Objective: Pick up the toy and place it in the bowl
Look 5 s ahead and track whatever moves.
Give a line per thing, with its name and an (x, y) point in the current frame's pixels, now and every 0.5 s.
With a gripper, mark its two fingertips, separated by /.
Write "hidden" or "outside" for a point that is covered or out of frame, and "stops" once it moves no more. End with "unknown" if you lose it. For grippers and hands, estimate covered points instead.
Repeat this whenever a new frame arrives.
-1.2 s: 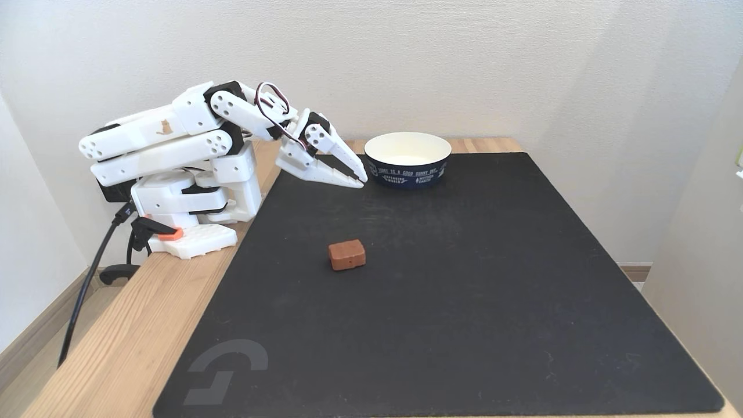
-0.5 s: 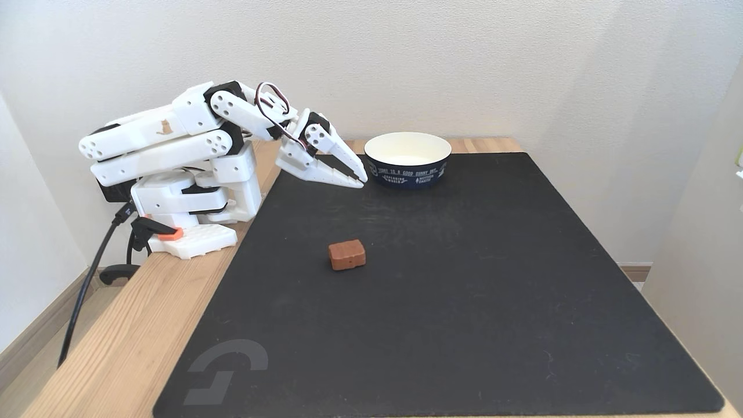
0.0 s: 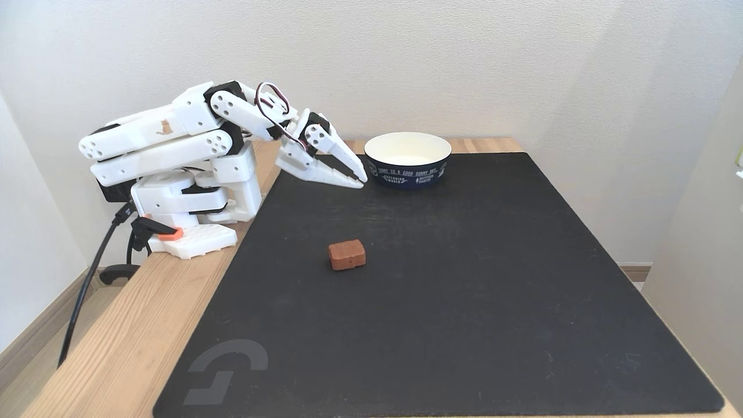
brown toy block: (347, 254) (347, 254) (347, 254) (347, 254) (347, 254) (347, 254) (347, 255) (356, 248) (412, 153) (409, 123) (419, 150)
white robot gripper: (362, 186)/(366, 180) (360, 189)/(379, 163) (359, 193)/(392, 145) (347, 206)/(388, 205) (330, 233)/(366, 264) (330, 242)/(359, 279) (337, 246)/(355, 276) (348, 240)/(365, 262) (403, 159)/(426, 149) (407, 134)/(418, 112) (416, 120)/(423, 87)

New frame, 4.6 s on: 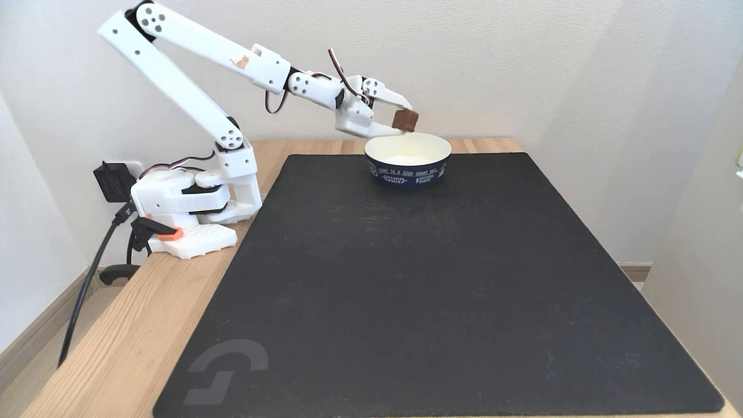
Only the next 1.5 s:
brown toy block: (405, 121) (423, 157) stops
white robot gripper: (405, 132)/(412, 109) (419, 117)/(426, 81) (361, 179)/(366, 173) (356, 189)/(360, 183)

